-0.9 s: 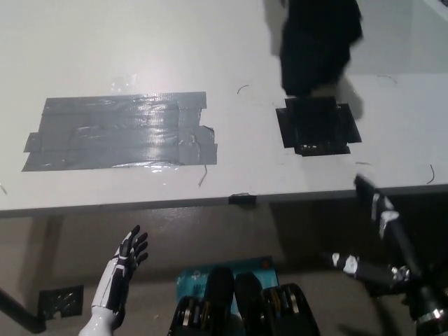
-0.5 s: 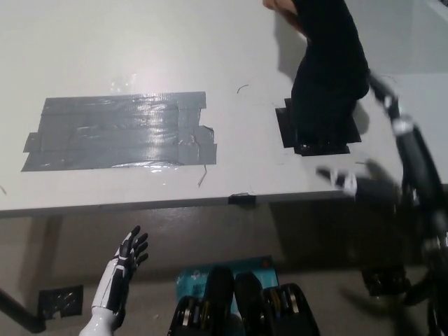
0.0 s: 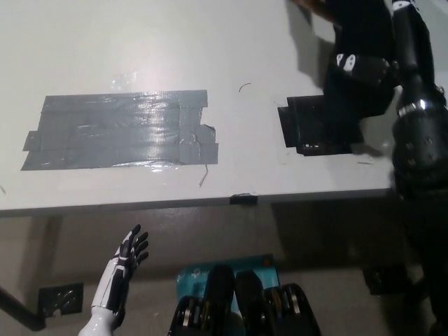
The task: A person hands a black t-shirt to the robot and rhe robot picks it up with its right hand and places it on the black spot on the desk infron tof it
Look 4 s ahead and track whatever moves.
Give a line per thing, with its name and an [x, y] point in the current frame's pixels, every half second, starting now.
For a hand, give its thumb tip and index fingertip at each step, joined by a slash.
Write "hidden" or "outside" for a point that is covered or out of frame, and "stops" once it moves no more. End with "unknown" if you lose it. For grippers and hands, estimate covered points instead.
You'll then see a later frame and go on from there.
black t-shirt: [360, 60] [354, 59] [365, 58] [369, 24] [308, 112] [307, 114] stops
left robot hand: [127, 239]/[139, 225] [128, 236]/[139, 219] [127, 234]/[139, 217] [130, 232]/[141, 216] [132, 234]/[143, 218] [132, 234]/[142, 218] [132, 234]/[143, 219] stops
right robot hand: [330, 60]/[386, 0] [319, 50]/[364, 3] [341, 39]/[373, 3] [342, 0]/[371, 0] [312, 125]/[305, 82] [307, 134]/[298, 85] [294, 100]/[298, 23] [326, 41]/[361, 0] [323, 243]/[341, 144]
human hand: [329, 4]/[339, 24] [333, 9]/[328, 26] [339, 10]/[330, 30] outside outside outside outside outside outside

